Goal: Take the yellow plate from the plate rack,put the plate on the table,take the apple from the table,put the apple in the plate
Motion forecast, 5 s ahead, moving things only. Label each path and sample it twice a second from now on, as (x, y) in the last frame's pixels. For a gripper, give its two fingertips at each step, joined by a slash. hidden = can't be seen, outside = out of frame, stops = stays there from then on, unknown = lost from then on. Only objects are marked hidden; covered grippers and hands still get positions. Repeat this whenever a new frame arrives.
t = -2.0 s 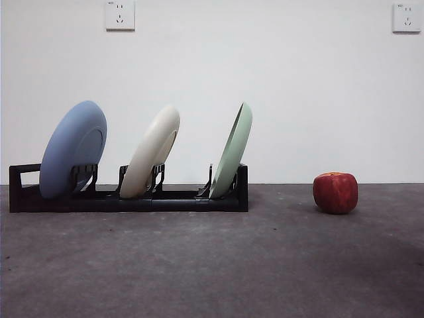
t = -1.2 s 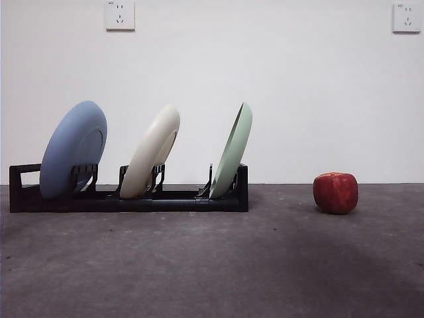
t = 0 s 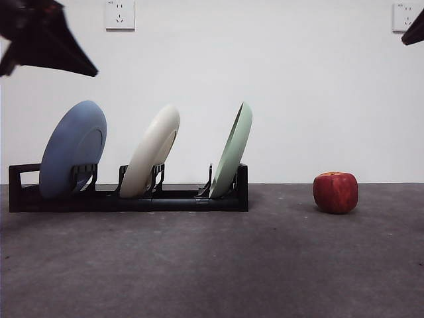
pale yellow plate: (150, 152) (150, 152) (150, 152) (150, 152) (150, 152) (137, 48) (119, 23) (155, 25) (160, 157) (176, 192) (181, 250)
left gripper: (94, 76)/(97, 72) (141, 96)/(164, 83) (147, 137)/(186, 125) (164, 133)/(172, 130) (160, 131)/(168, 130) (140, 13)/(148, 12) outside outside (164, 140)/(167, 147) (177, 193)/(179, 201) (183, 215)/(186, 224)
right gripper: (401, 39)/(405, 44) (395, 43)/(399, 48) (392, 44)/(396, 49) (396, 49)/(401, 54) (397, 50)/(401, 56) (398, 51)/(402, 56) (402, 55)/(407, 61) (409, 63)/(415, 67) (415, 69)/(421, 74) (417, 71)/(423, 75) outside

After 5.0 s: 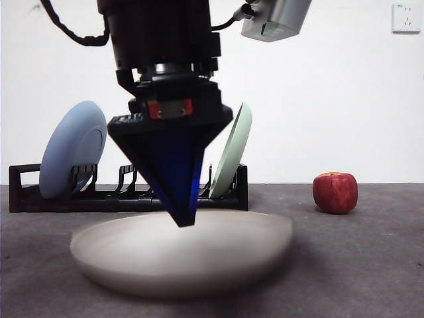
red apple: (335, 193) (335, 193) (335, 193) (335, 193) (335, 193) (338, 191) (354, 102) (210, 170) (186, 226) (190, 226) (191, 227)
left gripper: (183, 216)/(186, 225) (151, 122)/(171, 142) outside outside outside outside outside outside outside outside outside
right gripper: outside outside (339, 119)/(397, 139) (314, 158)/(367, 167) (309, 185)/(362, 189) (316, 187)/(360, 190) (329, 96)/(383, 98) (177, 157)/(247, 162) (152, 219)/(223, 215) (156, 211)/(231, 211) (156, 195)/(240, 201)

